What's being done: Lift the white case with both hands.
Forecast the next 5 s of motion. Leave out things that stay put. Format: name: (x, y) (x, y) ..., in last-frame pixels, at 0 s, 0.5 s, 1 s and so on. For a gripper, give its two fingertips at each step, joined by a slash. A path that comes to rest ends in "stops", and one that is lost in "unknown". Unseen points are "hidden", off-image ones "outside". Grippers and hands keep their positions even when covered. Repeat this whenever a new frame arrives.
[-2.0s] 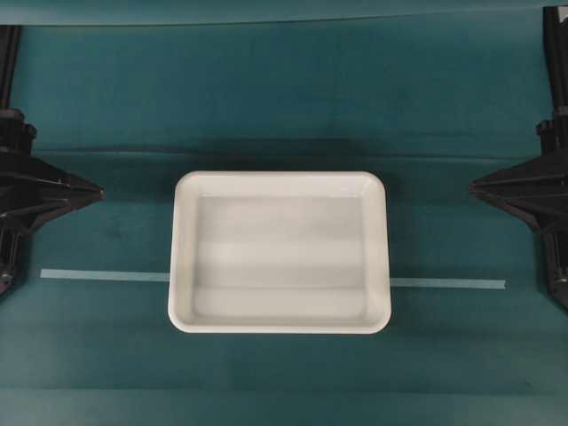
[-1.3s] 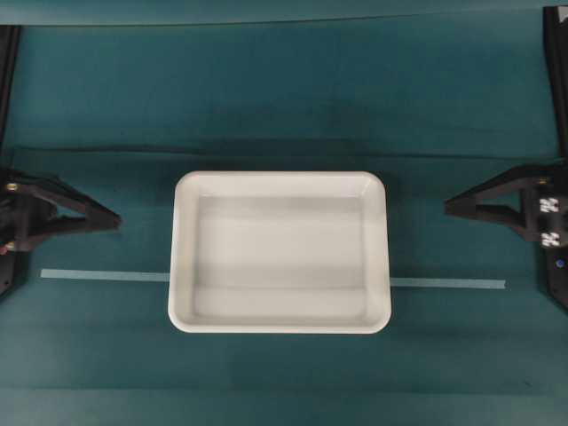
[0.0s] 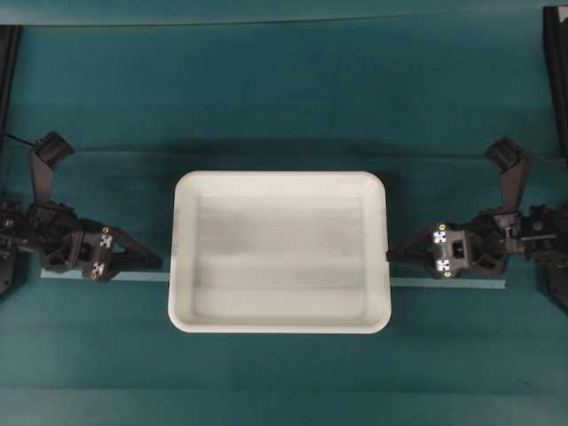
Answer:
white rectangular case: (280, 252) (280, 252) (280, 252) (285, 254) (283, 253) (287, 252) (297, 247) (304, 243) (312, 223) (323, 196) (327, 189)
robot's left gripper: (156, 259)/(174, 271) (166, 243)/(185, 254) (181, 243)/(199, 255) (190, 246)/(195, 250) (187, 248)/(190, 250) (197, 238)/(200, 240) (185, 239)/(187, 240) (187, 234)/(189, 234) (175, 206)/(176, 206) (160, 179)/(159, 178) (157, 176)/(156, 174)
robot's right gripper: (382, 253)/(403, 250) (377, 246)/(397, 246) (361, 242)/(381, 243) (376, 250)/(380, 250) (370, 249)/(375, 249) (381, 256)/(386, 257) (406, 237)/(410, 239) (423, 234)/(426, 236) (454, 216)/(454, 221) (508, 160)/(505, 167) (509, 153)/(506, 161)

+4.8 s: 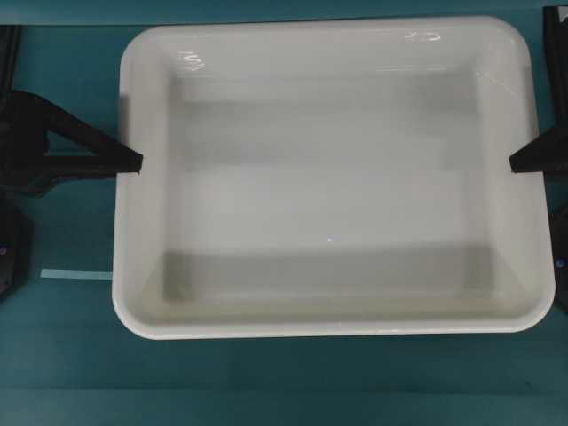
white rectangular case: (330, 179) (322, 205) (307, 225) (294, 240) (289, 248) (289, 252) stops
robot's left gripper: (156, 176)/(156, 174) (173, 185)/(173, 184) (196, 220)/(199, 221) (184, 232)/(187, 232) (186, 245)/(190, 245) (187, 247)/(191, 247) (181, 247)/(194, 249) (164, 247)/(202, 253) (164, 238)/(197, 244) (132, 206)/(149, 221) (133, 178)/(137, 218)
robot's right gripper: (510, 153)/(507, 160) (475, 184)/(475, 189) (419, 227)/(424, 229) (399, 238)/(404, 239) (386, 250)/(392, 250) (385, 252)/(392, 252) (377, 248)/(408, 249) (371, 248)/(409, 249) (374, 238)/(409, 241) (404, 207)/(425, 200) (433, 195)/(441, 153)

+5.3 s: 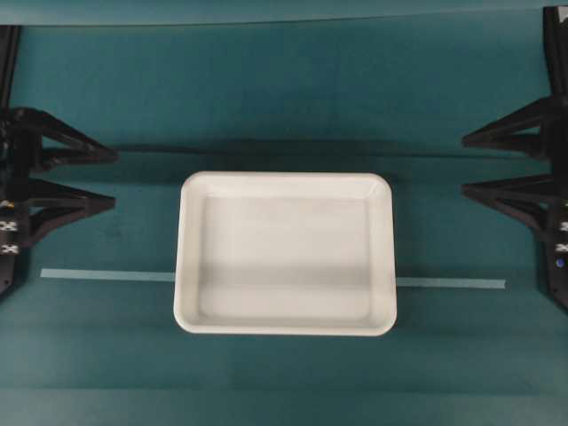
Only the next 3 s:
robot's left gripper: (129, 161)/(126, 218) (98, 139)/(87, 208) stops
robot's right gripper: (461, 203)/(461, 143) (494, 205)/(490, 136) (502, 203)/(496, 132) stops

